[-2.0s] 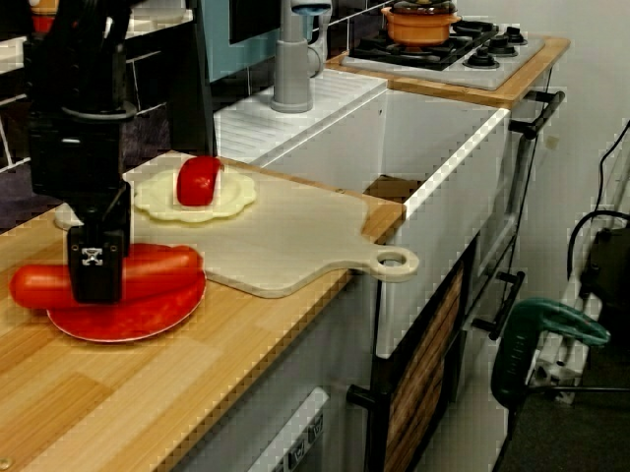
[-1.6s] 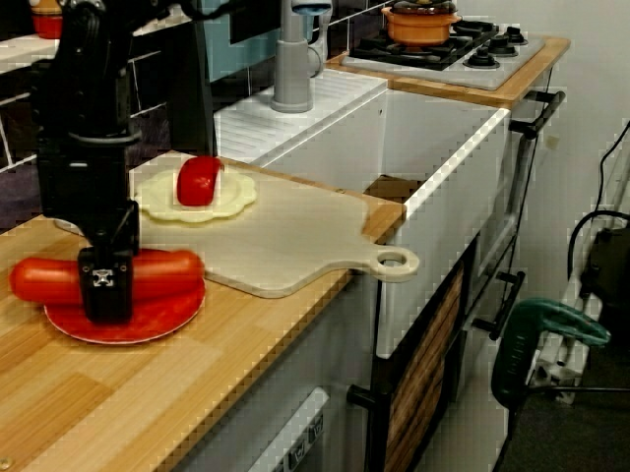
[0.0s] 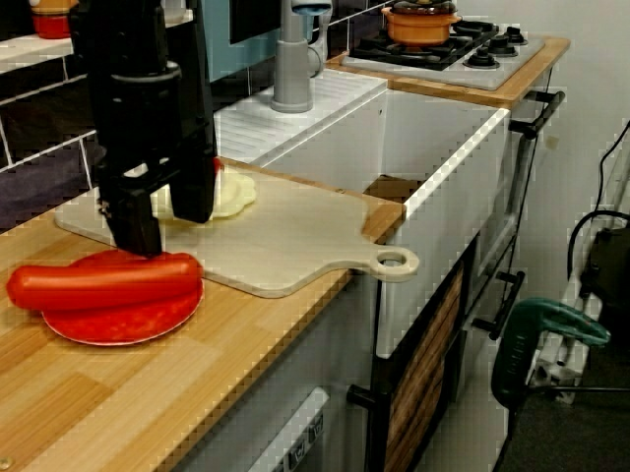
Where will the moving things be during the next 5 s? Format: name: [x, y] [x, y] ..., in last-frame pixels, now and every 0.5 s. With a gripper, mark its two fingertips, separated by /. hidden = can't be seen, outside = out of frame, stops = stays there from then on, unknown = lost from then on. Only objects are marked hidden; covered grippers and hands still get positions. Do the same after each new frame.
red and white toy sushi: [199, 183] [199, 183] [199, 183] [199, 183] [199, 183] [199, 183] [199, 183] [199, 183] [199, 183] [204, 182] [190, 173]
black robot gripper: [144, 254]/[195, 219] [162, 205]/[223, 176] [178, 168]/[245, 146] [191, 149]/[261, 136] [204, 130]/[277, 125] [184, 143]/[258, 139] [164, 157]/[239, 154] [158, 167]/[231, 164] [159, 176]/[230, 172] [169, 197]/[234, 192] [159, 194]/[219, 187]

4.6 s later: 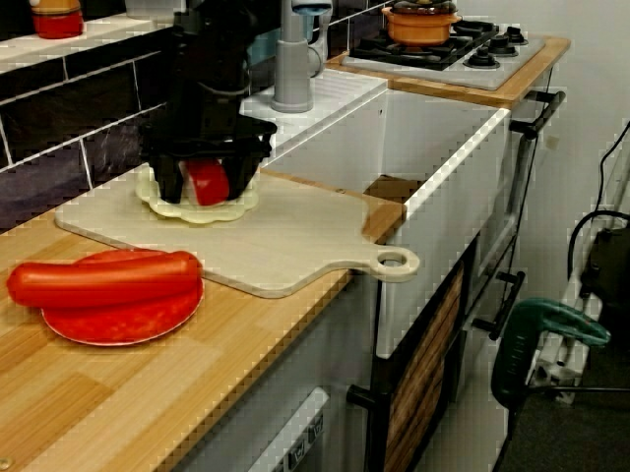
red and white toy sushi: [205, 182] [186, 171] [168, 161] [167, 157] [178, 157] [213, 166] [248, 175] [282, 184] [298, 197] [306, 208] [303, 212]
black robot gripper: [171, 201]/[234, 196] [156, 192]/[215, 184] [141, 183]/[196, 173] [142, 181]/[195, 169] [155, 183]/[207, 170] [190, 193]/[240, 179] [225, 203]/[273, 187] [261, 212]/[306, 196] [284, 223]/[324, 205] [297, 230]/[332, 210] [280, 221]/[314, 196]

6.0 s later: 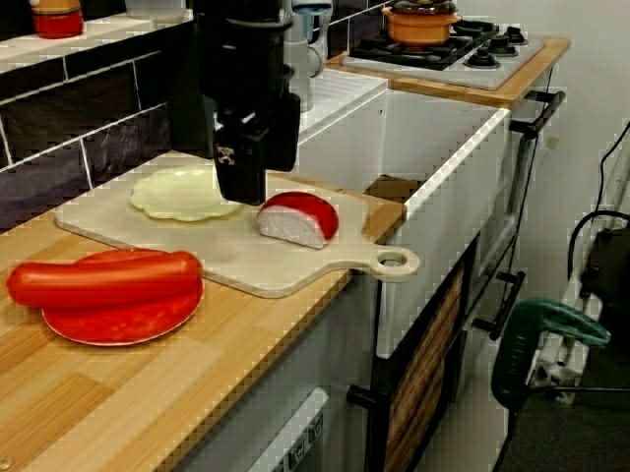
red toy sausage: [105, 281] [105, 281] [105, 281] [105, 281] [105, 281] [105, 281] [105, 281] [98, 271] [87, 255] [108, 245] [130, 235]
black robot gripper: [245, 202]/[279, 168] [196, 211]/[225, 178] [147, 221]/[171, 189] [133, 238]/[155, 204] [122, 257]/[142, 222] [117, 276]/[133, 242] [112, 296]/[124, 262] [103, 294]/[115, 262] [92, 278]/[107, 247] [112, 268]/[128, 238] [132, 259]/[149, 229]

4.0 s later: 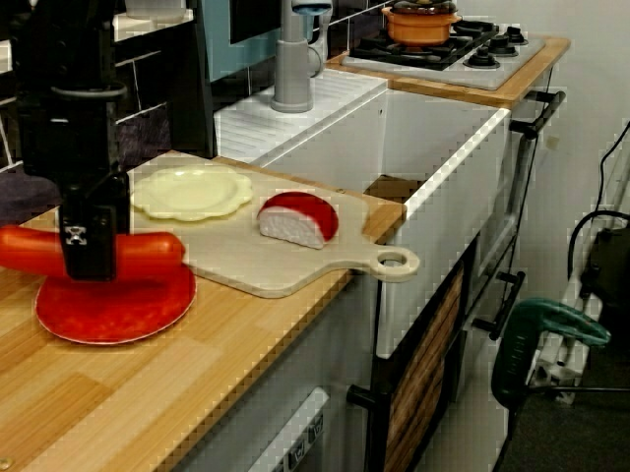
red toy sausage: [87, 255] [108, 245] [130, 235] [148, 223] [163, 209] [178, 195] [193, 189] [208, 184] [217, 180] stops
red and white toy sushi: [297, 219] [297, 219] [297, 219] [297, 219] [297, 219] [297, 219] [304, 219] [312, 218] stops
black robot gripper: [92, 278]/[107, 247] [112, 268]/[128, 238] [132, 259]/[149, 229] [149, 246]/[167, 218] [165, 232]/[182, 205] [180, 217]/[197, 192] [195, 209]/[211, 186] [210, 203]/[224, 180] [218, 198]/[232, 176] stops

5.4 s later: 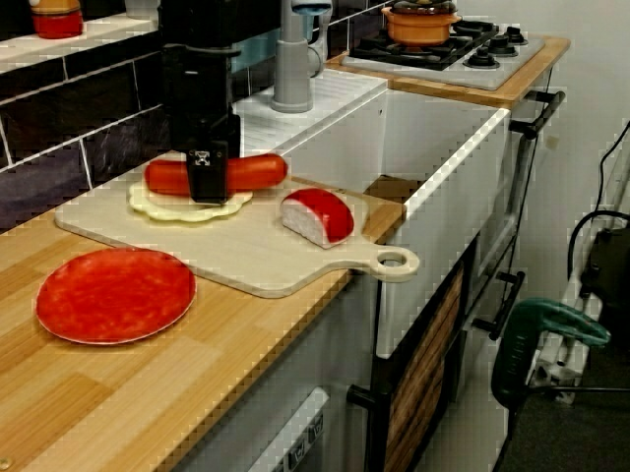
red toy sausage: [217, 175] [218, 176] [220, 177] [222, 177] [225, 176] stops
black robot gripper: [209, 201]/[224, 168] [196, 195]/[214, 164] [184, 190]/[204, 159] [168, 194]/[189, 162] [148, 204]/[170, 168] [130, 214]/[154, 176] [118, 226]/[149, 188] [105, 238]/[145, 200] [85, 242]/[133, 204] [79, 246]/[134, 208] [127, 244]/[180, 208]

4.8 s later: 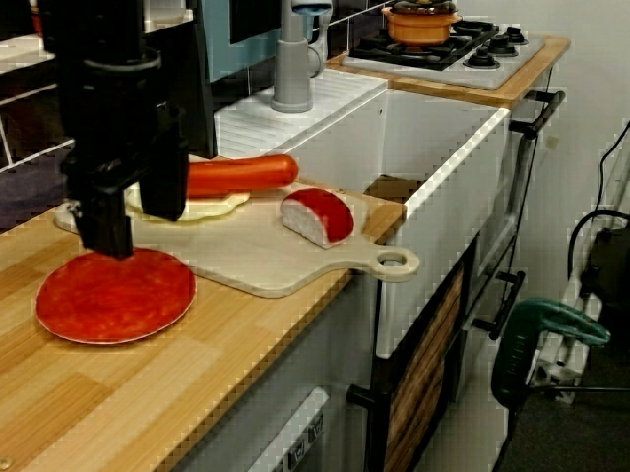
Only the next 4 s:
black robot gripper: [111, 255]/[165, 217] [150, 229]/[201, 195] [188, 203]/[237, 173] [234, 193]/[280, 167] [285, 195]/[329, 171] [297, 191]/[340, 169] [302, 196]/[344, 175] [297, 213]/[337, 191] [293, 231]/[329, 207]

